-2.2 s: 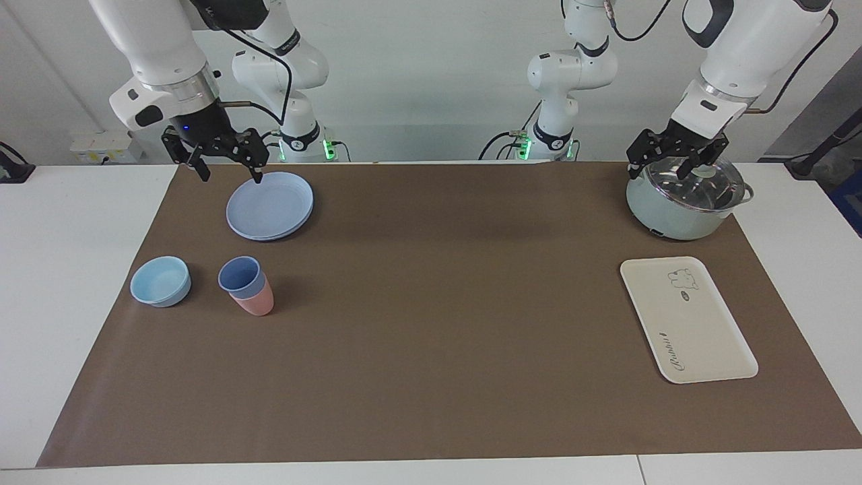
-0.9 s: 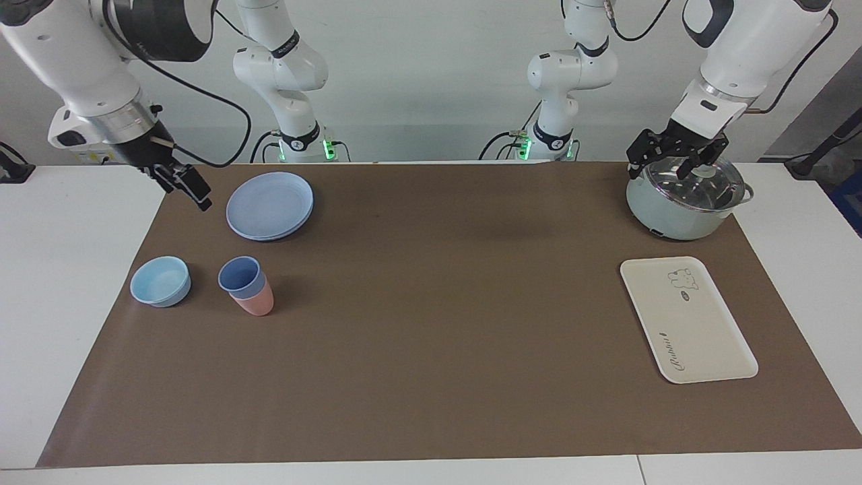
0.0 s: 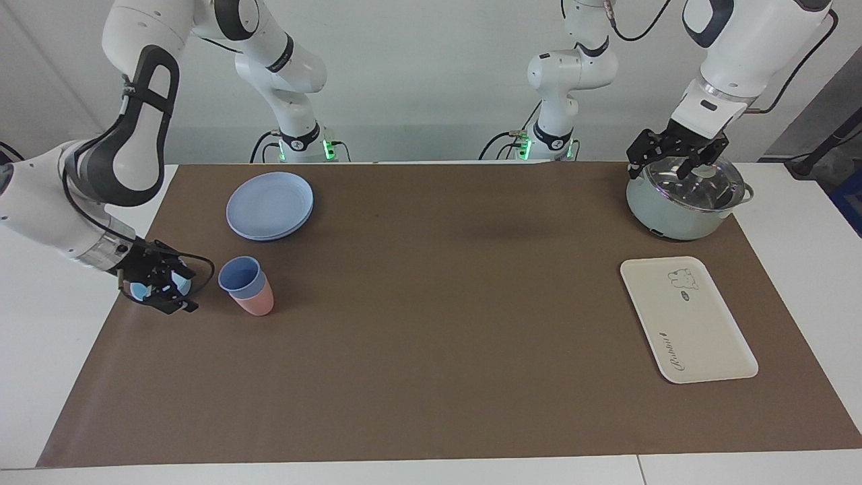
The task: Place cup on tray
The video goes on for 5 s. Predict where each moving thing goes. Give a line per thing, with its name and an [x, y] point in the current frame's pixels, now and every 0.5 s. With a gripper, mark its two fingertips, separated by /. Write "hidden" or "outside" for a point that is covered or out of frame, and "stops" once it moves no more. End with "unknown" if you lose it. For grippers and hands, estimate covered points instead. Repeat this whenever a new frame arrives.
blue cup: [246, 284] [246, 284] [246, 284] [247, 283] [259, 279] [299, 263] [344, 250] [388, 241] [424, 233] [430, 230] [433, 226]
pink cup: [250, 292] [250, 292] [250, 292] [251, 291] [263, 287] [302, 272] [345, 260] [387, 252] [421, 245] stops
robot's left gripper: [634, 177]/[678, 177] [634, 177]/[678, 177] [634, 177]/[678, 177] [634, 177]/[678, 177] [634, 177]/[678, 177] [634, 177]/[678, 177] [627, 176]/[671, 177] [532, 181]/[572, 178] [472, 193]/[506, 192] [443, 218]/[469, 218] [449, 227]/[452, 226]
robot's right gripper: [192, 278]/[195, 308] [218, 289]/[220, 320] [236, 287]/[239, 318] [252, 283]/[255, 313] [264, 281]/[267, 308] [301, 265]/[305, 293] [332, 241]/[338, 269] [397, 241]/[399, 270] [414, 239]/[415, 268] [423, 236]/[425, 264] [424, 237]/[426, 265]

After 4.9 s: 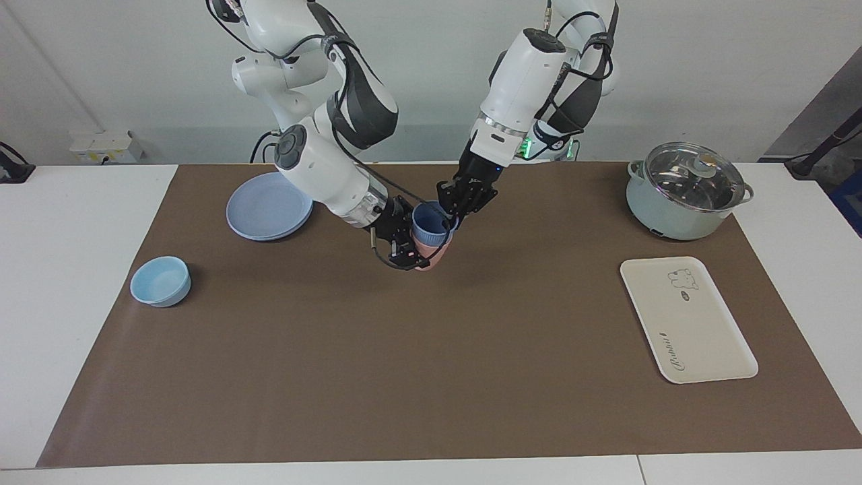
blue cup: [431, 229] [450, 205] [513, 210] [611, 247] [674, 273] [675, 278] [677, 283] stops
pink cup: [427, 244] [425, 245] [389, 259] [319, 274] [267, 281] [258, 289] [248, 296] stops
robot's left gripper: [445, 227]/[453, 227] [459, 201]/[462, 201] [517, 201]/[519, 201] [638, 245]/[640, 244] [703, 278]/[704, 278] [695, 285]/[698, 285] [686, 280]/[715, 278] [650, 237]/[694, 242] [591, 215]/[634, 218] [609, 181]/[655, 183] [620, 177]/[666, 179]
robot's right gripper: [425, 236]/[426, 264] [425, 236]/[427, 264] [391, 253]/[391, 281] [312, 269]/[308, 298] [261, 276]/[256, 304] [252, 288]/[248, 316] [250, 290]/[245, 321] [227, 292]/[225, 324] [189, 284]/[211, 307] [186, 269]/[218, 286] [212, 222]/[252, 232]

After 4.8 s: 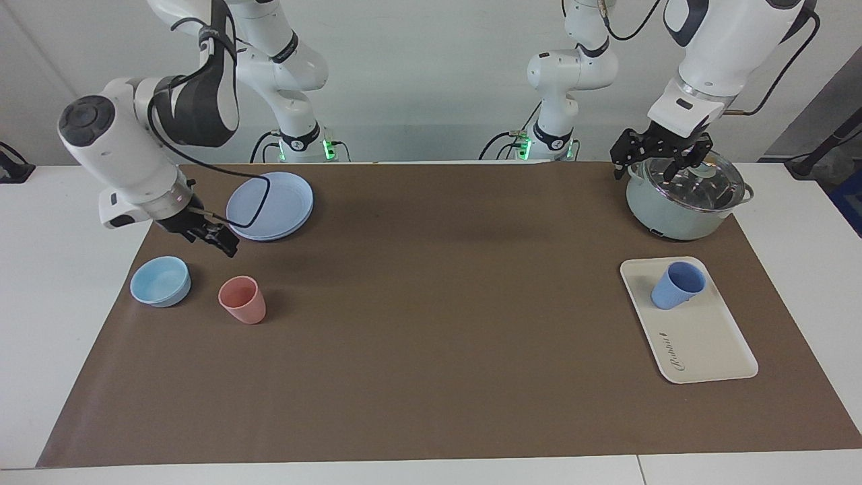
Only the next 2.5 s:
robot's right gripper: [196, 240]/[233, 253] [241, 206]/[286, 211] [233, 188]/[281, 192] [221, 183]/[271, 184] [207, 184]/[257, 186] [208, 176]/[257, 179]

